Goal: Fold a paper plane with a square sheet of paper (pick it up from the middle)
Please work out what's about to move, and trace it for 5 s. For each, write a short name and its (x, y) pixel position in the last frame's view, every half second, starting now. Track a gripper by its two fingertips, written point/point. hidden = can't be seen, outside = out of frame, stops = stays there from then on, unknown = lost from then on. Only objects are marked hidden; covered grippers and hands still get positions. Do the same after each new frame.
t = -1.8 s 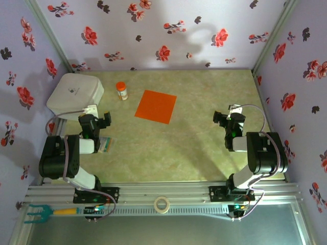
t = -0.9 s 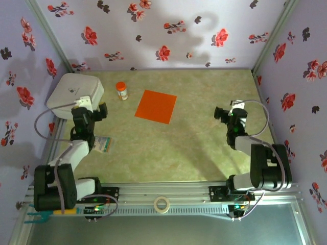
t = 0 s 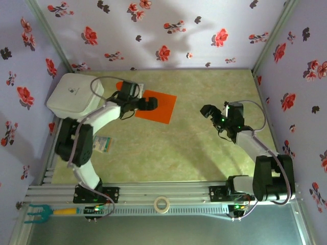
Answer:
orange square paper: (156, 106) (158, 115) (159, 124) (160, 131) (160, 134) (160, 137) stops
robot's left gripper: (141, 103)/(156, 103) (152, 109)/(166, 109) (153, 120)/(168, 118) (154, 135)/(170, 133) (154, 128)/(169, 127) (154, 136)/(169, 135) (152, 127)/(169, 126) (150, 133)/(168, 132) (150, 135)/(167, 134) stops
robot's right gripper: (202, 110)/(212, 121) (197, 116)/(206, 126) (197, 119)/(206, 131) (197, 122)/(206, 133) (197, 121)/(206, 132) (196, 122)/(206, 133) (194, 124)/(205, 134) (194, 125)/(206, 135) stops

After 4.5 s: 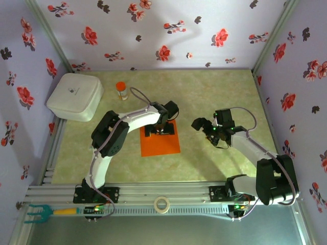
orange square paper: (159, 138) (160, 137) (162, 137) (167, 134) (179, 130) (176, 135) (173, 138) (171, 138) stops
robot's left gripper: (151, 135)/(168, 134) (152, 135)/(168, 134) (157, 135)/(166, 134) (166, 131)/(171, 131) (178, 127)/(181, 125) (174, 132)/(177, 131) (166, 136)/(174, 133) (162, 136)/(169, 134) stops
robot's right gripper: (193, 126)/(205, 137) (193, 126)/(205, 137) (195, 125)/(207, 136) (205, 121)/(217, 132) (203, 122)/(214, 131) (195, 125)/(204, 133) (193, 125)/(202, 133) (191, 127)/(199, 134) (189, 127)/(197, 134) (188, 127)/(195, 135) (186, 128)/(194, 135)

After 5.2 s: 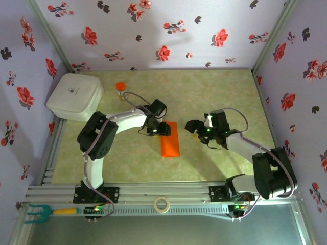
robot's right gripper: (185, 128)/(193, 135) (184, 129)/(192, 136) (181, 135)/(182, 136) (175, 141)/(176, 141) (175, 141)/(176, 141) (175, 141)/(175, 141) (175, 141)/(175, 141) (185, 125)/(186, 126) (196, 129)/(198, 130) (195, 130)/(197, 132) (194, 131)/(196, 132)

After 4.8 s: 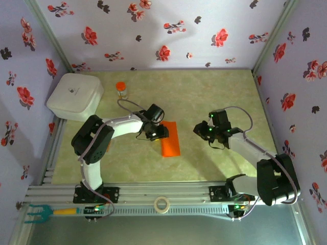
robot's right gripper: (195, 130)/(196, 132) (194, 131)/(196, 133) (193, 132)/(195, 134) (193, 132)/(194, 134) (192, 133)/(194, 134) (190, 134)/(192, 135) stops

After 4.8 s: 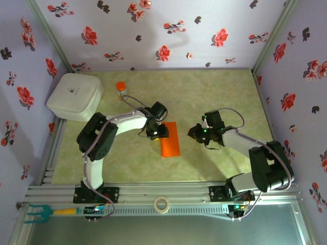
robot's right gripper: (189, 135)/(191, 136) (188, 134)/(190, 135) (185, 135)/(187, 137) (184, 135)/(186, 137) (184, 135)/(186, 137) (184, 135)/(186, 137) (182, 135)/(184, 137) (182, 135)/(184, 137) (179, 136)/(179, 136) (172, 135)/(172, 136) (172, 136)/(172, 136)

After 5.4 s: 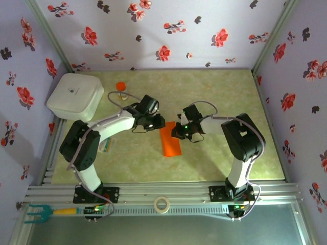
robot's left gripper: (161, 126)/(164, 125) (167, 131)/(167, 131) (164, 136)/(164, 136) (164, 129)/(164, 129) (162, 130)/(162, 130) (163, 127)/(163, 127) (160, 125)/(160, 125) (155, 121)/(155, 121) (167, 131)/(167, 131) (165, 140)/(165, 140) (165, 139)/(165, 139)

